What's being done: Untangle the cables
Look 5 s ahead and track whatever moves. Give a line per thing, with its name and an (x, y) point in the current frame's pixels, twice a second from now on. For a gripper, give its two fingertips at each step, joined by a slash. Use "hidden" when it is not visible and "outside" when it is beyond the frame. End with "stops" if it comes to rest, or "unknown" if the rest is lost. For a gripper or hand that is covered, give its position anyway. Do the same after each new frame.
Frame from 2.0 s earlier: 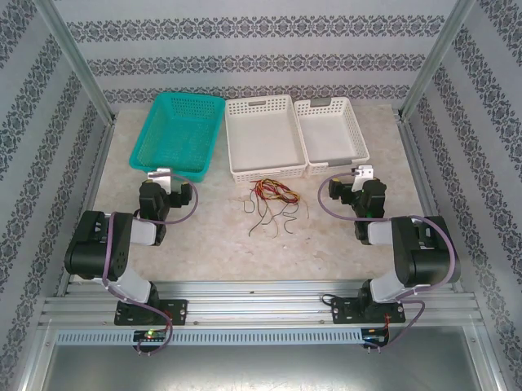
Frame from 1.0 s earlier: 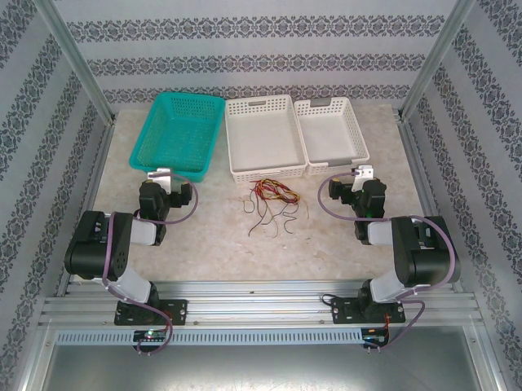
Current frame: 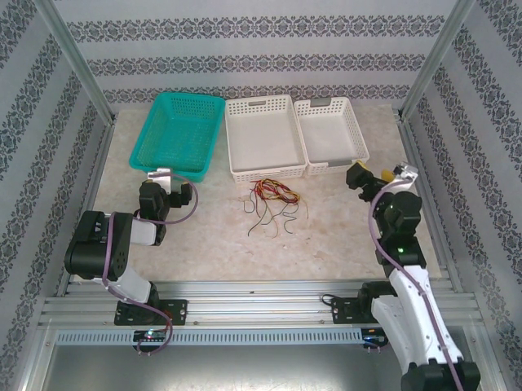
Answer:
tangled bundle of red, yellow and black cables: (273, 199) (273, 199) (273, 199) (273, 199) (273, 199) (273, 199) (273, 199) (268, 203) (262, 211) (260, 215) (258, 219)
single red cable: (271, 195) (271, 195) (271, 195) (271, 195) (271, 195) (271, 195) (271, 195) (267, 199) (260, 205) (258, 209) (257, 212)
robot's left gripper: (159, 179)/(186, 180) (159, 179)/(186, 180) (159, 179)/(186, 180) (139, 171)/(169, 165) (148, 191)/(165, 174) (184, 208)/(208, 198) (195, 224)/(221, 220) (201, 230)/(228, 228) (202, 229)/(228, 228) (216, 224)/(242, 221) (231, 221)/(257, 222)
robot's right gripper: (358, 159)/(383, 168) (321, 178)/(346, 182) (294, 208)/(320, 208) (291, 212)/(318, 212) (287, 206)/(310, 209) (288, 200)/(304, 205) (286, 193)/(299, 198) (293, 193)/(294, 194) (282, 197)/(282, 197) (279, 204)/(279, 204) (275, 203)/(275, 203)

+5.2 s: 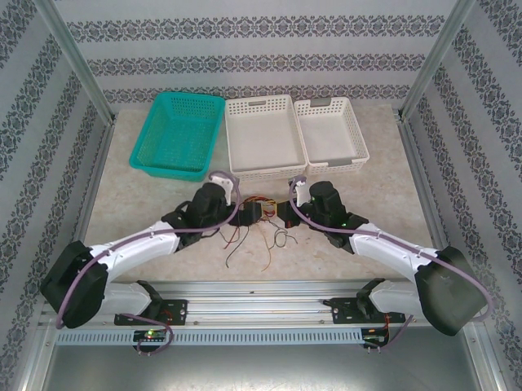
robot's left gripper: (238, 204)/(261, 207) (251, 204)/(266, 207) (246, 210)/(260, 212) (236, 202)/(252, 206) (243, 209)/(256, 212) (244, 208)/(257, 210) (247, 204)/(252, 205) (247, 206)/(247, 206) (245, 211)/(245, 211) (247, 220)/(247, 220) (249, 215)/(249, 215)
robot's right gripper: (274, 204)/(274, 204) (273, 205)/(273, 205) (270, 207)/(270, 207) (267, 210)/(267, 210) (261, 209)/(261, 209) (258, 212)/(258, 212) (257, 208)/(257, 208) (256, 208)/(260, 204) (264, 213)/(278, 209) (258, 214)/(273, 209) (254, 205)/(265, 201)

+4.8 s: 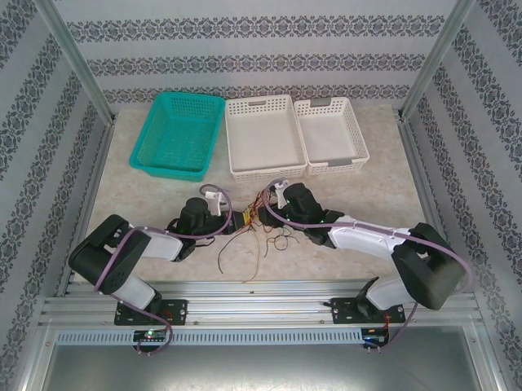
tangled bundle of red, yellow and black cables: (259, 221) (259, 217) (255, 211) (252, 212) (249, 215) (249, 211) (252, 202) (255, 195) stops
single red cable: (261, 210) (260, 204) (256, 198) (253, 200) (251, 205) (251, 201) (253, 192) (256, 184) (254, 187) stops
robot's left gripper: (249, 216)/(249, 216) (248, 216)/(248, 216) (237, 203)/(245, 205) (225, 188)/(241, 191) (234, 199)/(243, 201) (243, 197)/(246, 197) (244, 192)/(244, 192) (246, 175)/(246, 175) (245, 184)/(245, 184) stops
robot's right gripper: (258, 208)/(267, 205) (254, 199)/(258, 198) (260, 183)/(260, 183) (256, 192)/(256, 192) (254, 195)/(254, 195) (249, 197)/(249, 197) (258, 184)/(258, 184) (252, 189)/(257, 181) (253, 184)/(264, 180) (253, 186)/(265, 182) (245, 190)/(257, 185)

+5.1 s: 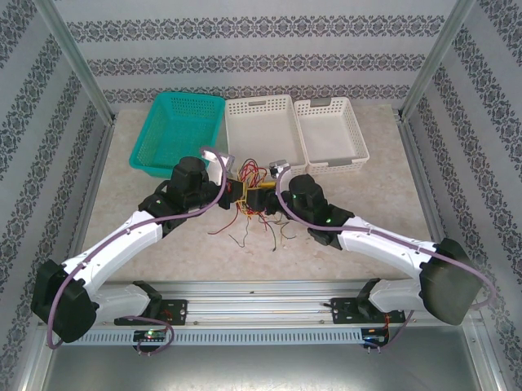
tangled bundle of red, yellow and black cables: (254, 196) (255, 197) (260, 198) (267, 198) (273, 199) (274, 210) (274, 219) (284, 214) (300, 203) (309, 198) (305, 200)
single red cable: (254, 188) (256, 188) (261, 188) (269, 188) (276, 187) (277, 198) (279, 206) (291, 200) (307, 190) (317, 184) (313, 184)
robot's left gripper: (246, 184)/(246, 184) (245, 185)/(246, 185) (254, 191)/(254, 191) (267, 192)/(268, 192) (261, 193)/(262, 194) (265, 195)/(266, 195) (271, 207)/(271, 207) (273, 205)/(273, 206) (278, 204)/(282, 210) (279, 216)/(291, 233) (250, 224)/(265, 243)
robot's right gripper: (244, 189)/(256, 185) (250, 186)/(251, 186) (284, 179)/(284, 179) (310, 174)/(310, 174) (314, 172)/(327, 169) (290, 195)/(304, 190) (279, 198)/(294, 192) (307, 182)/(310, 182) (331, 170)/(332, 170) (321, 168)/(322, 168) (322, 166)/(323, 166)

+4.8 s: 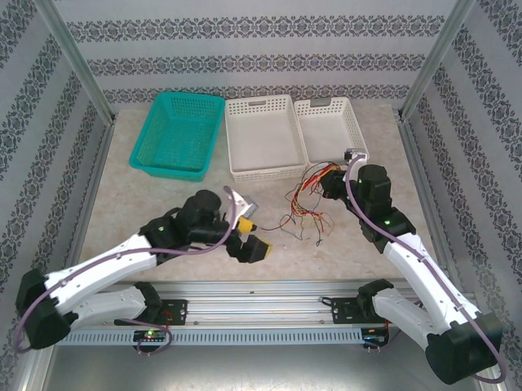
tangled bundle of red, yellow and black cables: (309, 200) (299, 200) (290, 213) (286, 211) (281, 208) (284, 205) (283, 210) (280, 219) (283, 220) (285, 220) (290, 219)
single red cable: (317, 184) (307, 185) (298, 195) (296, 194) (294, 194) (296, 191) (293, 197) (290, 205) (292, 203) (293, 203) (298, 204)
robot's left gripper: (259, 228)/(272, 247) (261, 221)/(279, 237) (274, 209)/(290, 225) (283, 219)/(290, 225) (274, 222)/(274, 223) (262, 215)/(263, 215) (266, 217)/(267, 217) (272, 220)/(273, 220) (278, 226)/(278, 227) stops
robot's right gripper: (323, 167)/(325, 168) (305, 168)/(306, 168) (289, 179)/(290, 178) (284, 181)/(285, 181) (301, 180)/(303, 180) (317, 187)/(319, 187) (318, 184)/(330, 184) (287, 207)/(296, 207) (284, 198)/(292, 198) (281, 198)/(290, 198) (288, 195)/(289, 195)

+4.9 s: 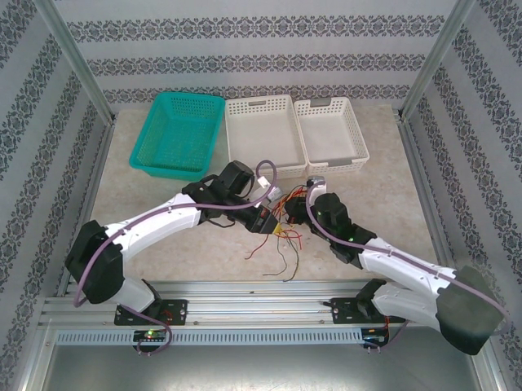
tangled bundle of red, yellow and black cables: (286, 220) (306, 215) (310, 217) (302, 221) (296, 222) (290, 220) (287, 219) (270, 212) (242, 198) (221, 188) (227, 191)
single red cable: (294, 204) (316, 204) (321, 204) (312, 204) (304, 204) (297, 201) (292, 195) (303, 180) (325, 160) (337, 144) (314, 145)
robot's left gripper: (281, 228)/(281, 229) (277, 212)/(278, 213) (262, 211)/(275, 222) (271, 215)/(283, 226) (281, 221)/(287, 226) (284, 221)/(284, 221) (280, 216)/(280, 216) (271, 213)/(272, 213) (230, 183)/(230, 183) (211, 191)/(211, 191) (222, 197)/(222, 197)
robot's right gripper: (285, 195)/(286, 195) (320, 193)/(320, 193) (326, 194)/(326, 194) (306, 194)/(306, 194) (293, 198)/(294, 198) (289, 199)/(298, 197) (285, 200)/(292, 198) (293, 201)/(293, 201) (344, 181)/(344, 181) (325, 115)/(325, 115) (276, 95)/(276, 95)

